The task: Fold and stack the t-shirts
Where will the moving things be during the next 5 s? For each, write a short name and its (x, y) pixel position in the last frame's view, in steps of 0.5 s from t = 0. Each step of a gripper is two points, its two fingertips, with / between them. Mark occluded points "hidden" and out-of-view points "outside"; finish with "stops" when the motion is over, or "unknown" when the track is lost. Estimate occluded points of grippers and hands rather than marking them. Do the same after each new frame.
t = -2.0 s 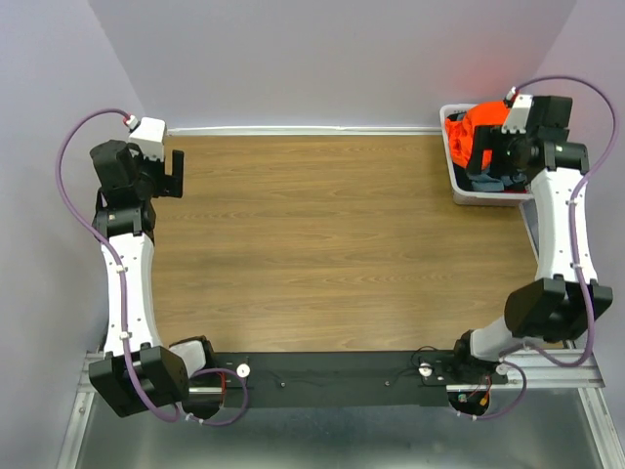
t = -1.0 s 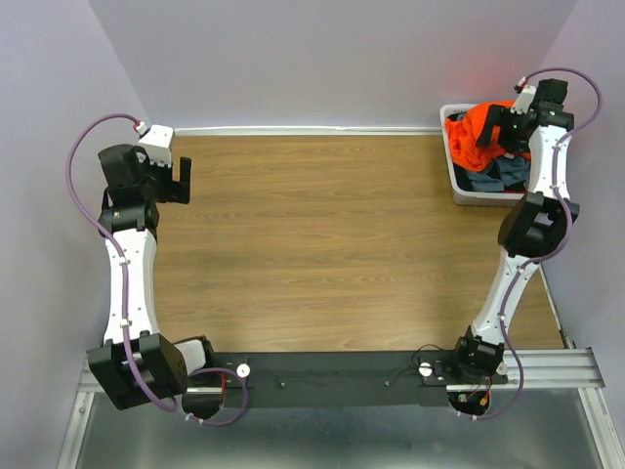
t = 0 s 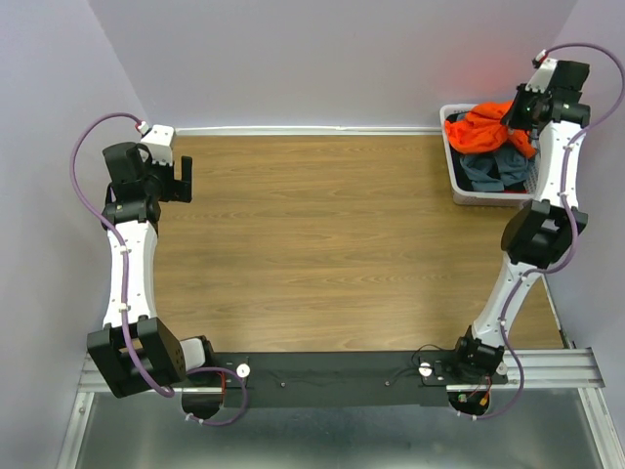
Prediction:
orange t-shirt: (488, 129) (497, 114) (483, 114) (414, 150) (345, 204) (326, 225) (325, 226) (316, 237) (311, 241) stops
robot's left gripper: (153, 175)/(189, 181) (153, 170)/(189, 176) (150, 145)/(189, 153) (148, 131)/(189, 144) (164, 147)/(200, 163) (262, 211)/(278, 236) (273, 228)/(280, 238) (237, 222)/(237, 222) (214, 222)/(214, 222) (224, 208)/(237, 226) (257, 227)/(270, 244)
robot's right gripper: (502, 121)/(502, 121) (511, 87)/(511, 87) (511, 41)/(511, 41) (437, 48)/(437, 48) (320, 176)/(340, 165) (356, 242)/(378, 231) (376, 247)/(387, 242) (398, 227)/(398, 227) (401, 222)/(401, 222) (398, 220)/(412, 216) (395, 248)/(409, 245)

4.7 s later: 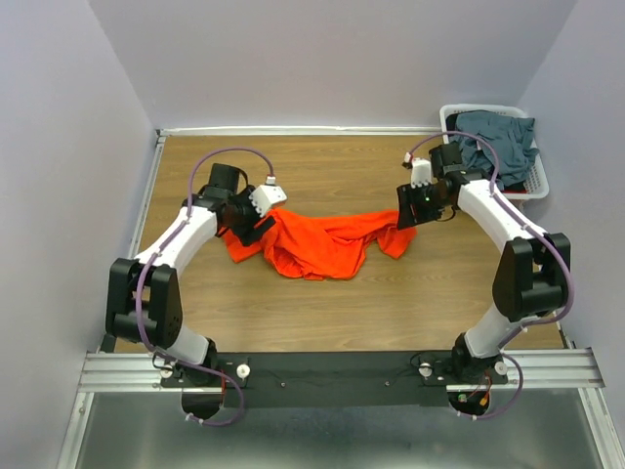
orange t-shirt: (311, 241) (311, 241) (310, 239) (284, 244) (280, 245) (280, 245) (300, 247) (315, 252) (306, 255) (288, 235) (288, 235)
robot's left gripper: (248, 217)/(259, 237) (260, 229)/(272, 245) (254, 222)/(254, 222) (242, 232)/(242, 232) (233, 227)/(237, 230) (231, 220)/(243, 235) (266, 265)/(271, 284) (267, 272)/(267, 272) (266, 245)/(266, 245) (257, 212)/(258, 214) (250, 208)/(255, 216)
robot's right gripper: (399, 227)/(413, 224) (395, 253)/(407, 251) (411, 236)/(411, 236) (402, 245)/(416, 239) (357, 254)/(367, 244) (359, 246)/(359, 246) (368, 241)/(368, 241) (390, 238)/(390, 238) (399, 244)/(399, 244) (387, 221)/(410, 210) (382, 240)/(391, 232)

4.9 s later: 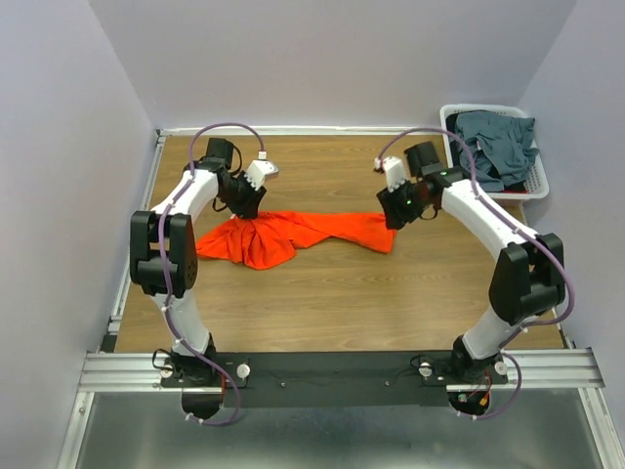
robot's left gripper: (252, 210)/(257, 217) (248, 206)/(254, 214) (247, 213)/(254, 220) (247, 213)/(253, 221) (247, 214)/(253, 222) (246, 214)/(252, 222) (264, 251)/(268, 261) (294, 259)/(298, 268) (297, 259)/(297, 259) (291, 263)/(292, 265) (292, 250)/(297, 260)
robot's right gripper: (387, 227)/(398, 219) (381, 252)/(389, 245) (383, 258)/(390, 251) (382, 250)/(389, 243) (381, 259)/(388, 252) (385, 253)/(385, 252) (388, 242)/(388, 242) stops

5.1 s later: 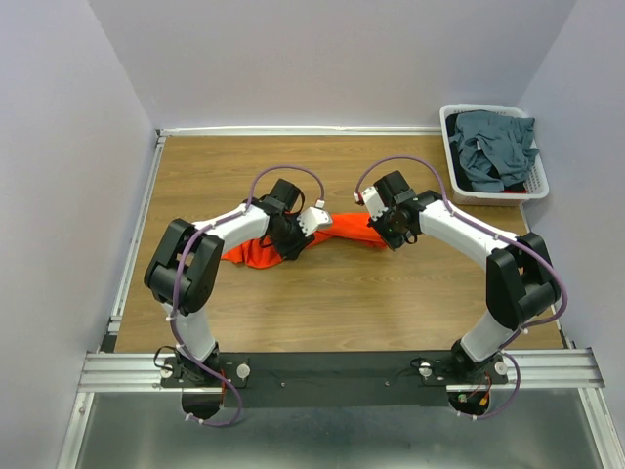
orange t-shirt: (300, 235) (300, 236) (306, 213) (295, 171) (311, 170) (338, 196) (322, 183) (301, 159) (306, 126) (293, 24) (291, 143)
robot's left gripper: (292, 250)/(296, 258) (281, 255)/(281, 255) (212, 177)/(212, 177) (131, 119)/(131, 119) (102, 88)/(102, 88) (253, 152)/(253, 152) (178, 119)/(178, 119) (105, 101)/(105, 101) (134, 15)/(134, 15) outside (187, 136)/(187, 136)
robot's right gripper: (391, 245)/(391, 245) (396, 242)/(396, 242) (416, 200)/(416, 200) (462, 119)/(462, 119) (498, 76)/(498, 76) (469, 91)/(469, 91) (484, 89)/(484, 89) (493, 76)/(493, 76) (444, 44)/(444, 44) outside (403, 122)/(403, 122)

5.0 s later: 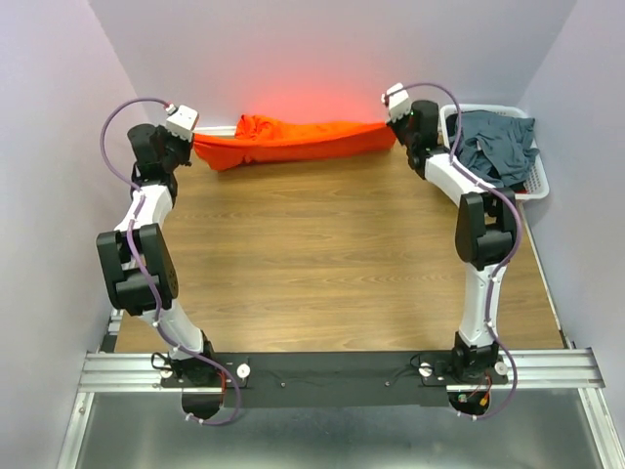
orange t-shirt: (291, 143) (286, 148) (305, 195) (307, 198) (307, 198) (303, 202) (307, 205) (308, 206) (308, 206) (309, 209) (311, 212)
robot's left gripper: (187, 136)/(187, 136) (179, 152)/(179, 152) (193, 247)/(196, 262) (195, 218)/(201, 226) (207, 219)/(210, 220) (193, 228)/(195, 228) (228, 222)/(238, 233) (257, 245)/(266, 258) (266, 255)/(267, 256) (283, 277)/(283, 277) (275, 253)/(278, 264)
robot's right gripper: (403, 122)/(403, 122) (416, 138)/(416, 138) (423, 231)/(439, 209) (409, 217)/(419, 208) (406, 223)/(412, 219) (411, 233)/(417, 229) (405, 232)/(416, 226) (406, 236)/(417, 230) stops

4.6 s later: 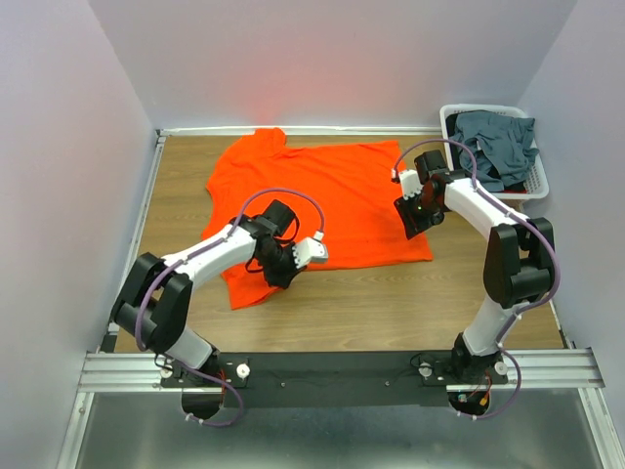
orange t-shirt: (311, 211) (311, 212) (310, 219) (310, 228) stops
robot's left gripper: (287, 286)/(287, 287) (251, 237)/(255, 245) (218, 260)/(223, 265) (216, 235)/(221, 242) (211, 240)/(217, 245) (208, 233)/(218, 240) (208, 132)/(223, 141) (226, 149)/(241, 153) (226, 159)/(240, 163) stops
robot's right gripper: (408, 237)/(418, 231) (410, 239)/(421, 233) (419, 266)/(428, 260) (408, 246)/(418, 238) (403, 247)/(412, 241) (400, 239)/(415, 230) (403, 159)/(420, 153) (397, 167)/(413, 162) (397, 169)/(408, 165) (397, 166)/(407, 164) (394, 165)/(408, 160)

